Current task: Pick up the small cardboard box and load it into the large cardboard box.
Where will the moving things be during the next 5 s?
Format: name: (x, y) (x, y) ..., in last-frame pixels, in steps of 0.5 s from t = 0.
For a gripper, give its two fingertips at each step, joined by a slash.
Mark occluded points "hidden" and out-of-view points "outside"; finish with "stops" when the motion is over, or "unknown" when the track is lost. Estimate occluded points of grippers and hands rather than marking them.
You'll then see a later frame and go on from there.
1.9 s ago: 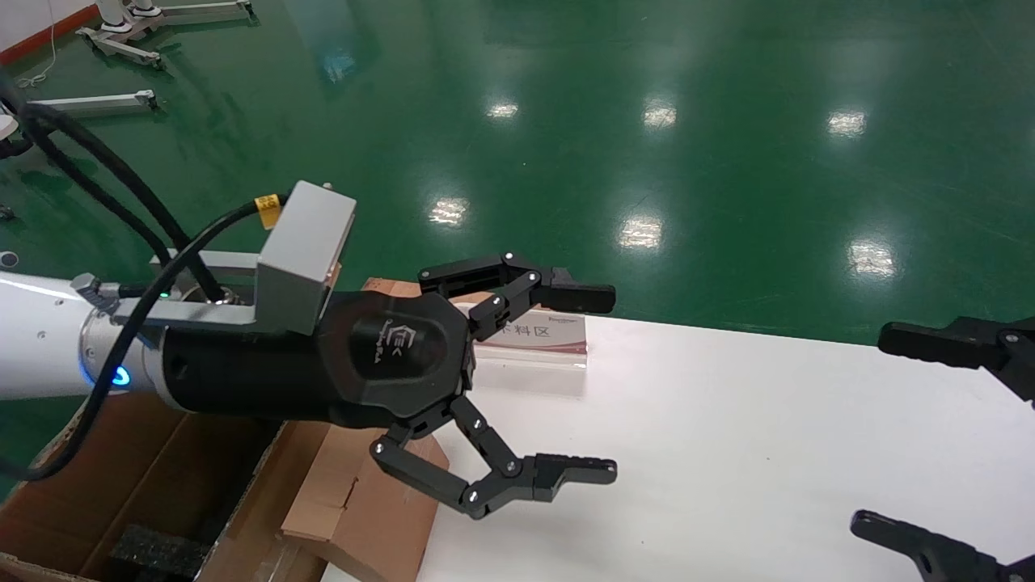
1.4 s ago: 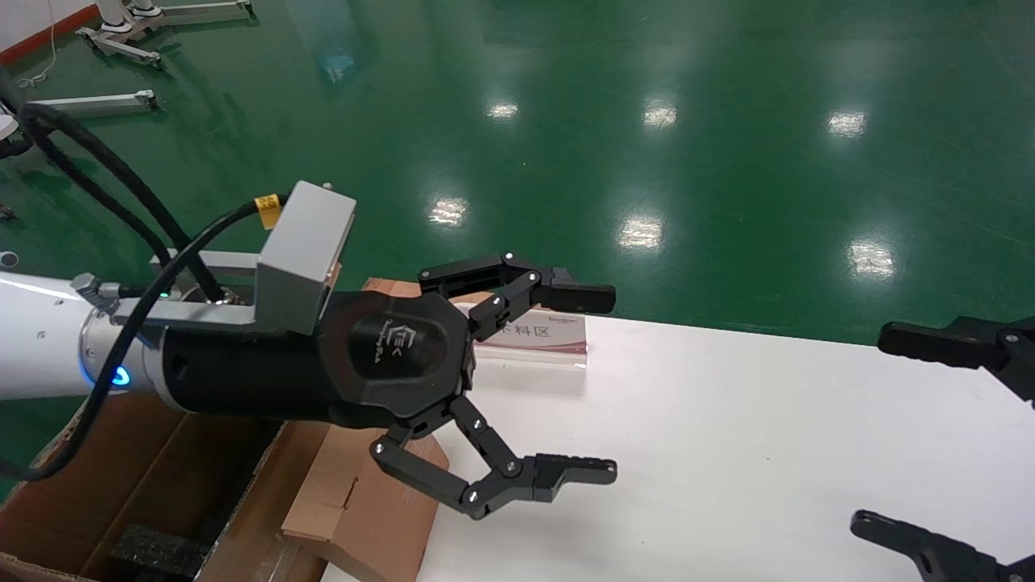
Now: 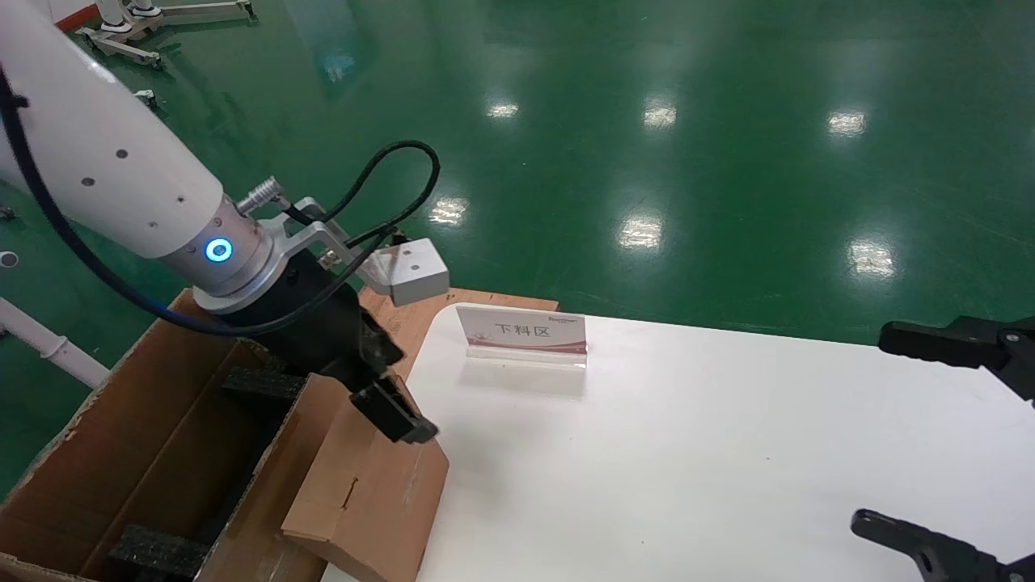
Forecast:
small cardboard box: (367, 464) (367, 464) (367, 464) (366, 465) (365, 468) (363, 468) (367, 462) (347, 388) (300, 234) (239, 219) (171, 274)
robot's left gripper: (428, 445)/(409, 380) (378, 465)/(350, 402) (380, 496)/(351, 434) (391, 499)/(361, 442) (393, 497)/(363, 441) (390, 494)/(366, 448) (390, 480)/(377, 456) (408, 358)/(402, 351) (342, 241)/(336, 236) (260, 243)/(254, 237) (204, 293)/(199, 287)
robot's right gripper: (989, 550)/(1004, 371) (989, 550)/(1004, 371) (989, 550)/(1004, 371) (990, 549)/(1004, 371) (988, 546)/(1002, 372) (970, 521)/(984, 383) (950, 475)/(958, 409) (947, 448)/(949, 431) (947, 443)/(948, 435) (947, 448)/(949, 431) (950, 476)/(959, 409)

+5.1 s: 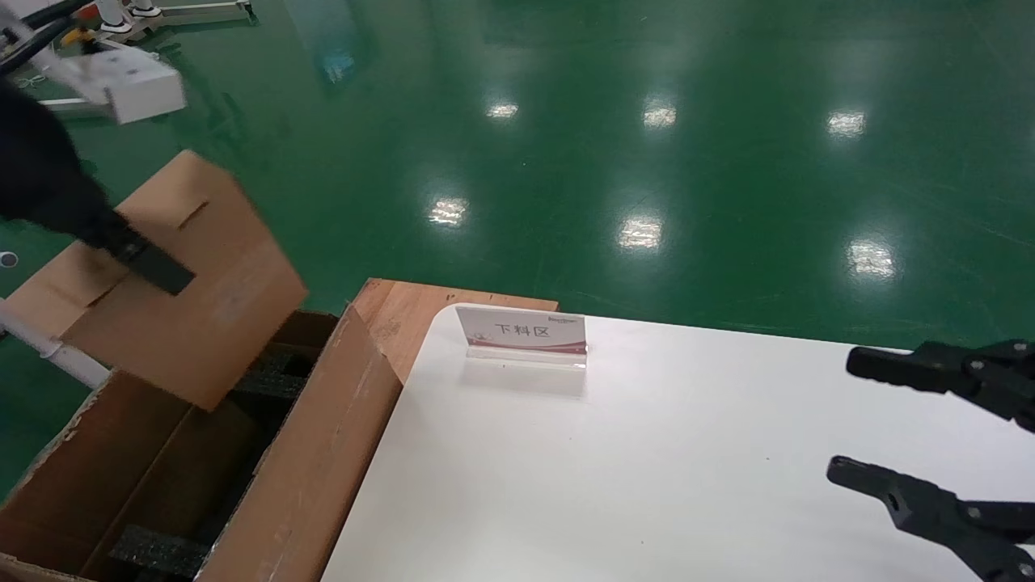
small cardboard box: (162, 281) (102, 319) (83, 396) (113, 420) (138, 423) (131, 417) (138, 426) (132, 436) (124, 441) (129, 440) (171, 459)
robot's left gripper: (194, 299)/(189, 293) (124, 336)/(118, 331) (125, 396)/(120, 392) (168, 415)/(163, 413) (174, 425)/(169, 422) (166, 414)/(161, 412) (164, 420)/(159, 418) (149, 426)/(144, 424) (139, 425)/(134, 423) (141, 426)/(129, 421) (151, 428)/(118, 415)
robot's right gripper: (952, 481)/(961, 405) (974, 527)/(988, 380) (989, 547)/(1003, 371) stops

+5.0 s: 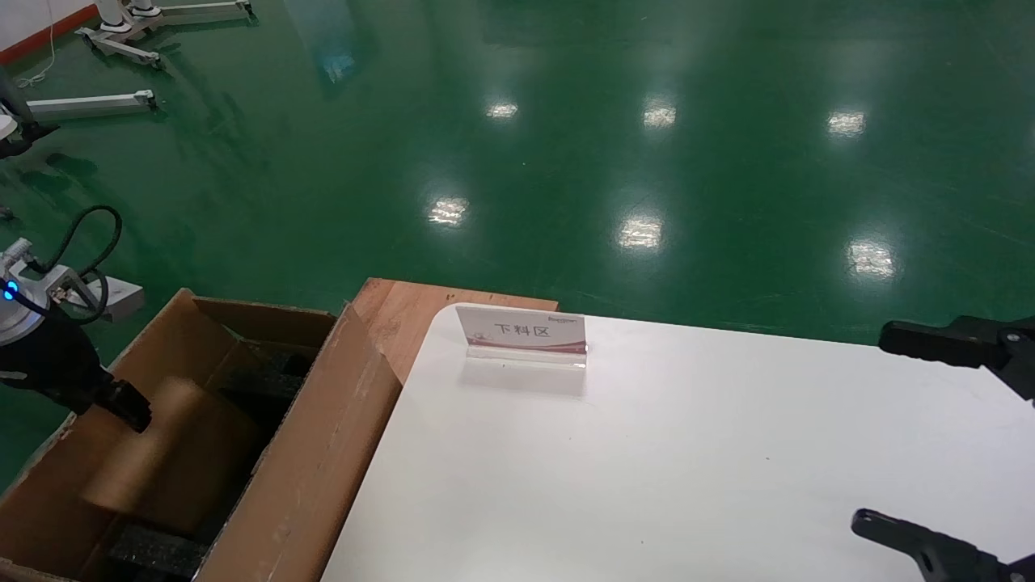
small cardboard box: (171, 459) (228, 477) stops
robot's left gripper: (151, 428)/(118, 415) (218, 372)/(177, 346) (330, 334)/(301, 296) (429, 363)/(411, 313) (543, 420)/(536, 348) (619, 467)/(621, 363) (634, 491)/(642, 349) (609, 491)/(617, 332) stops

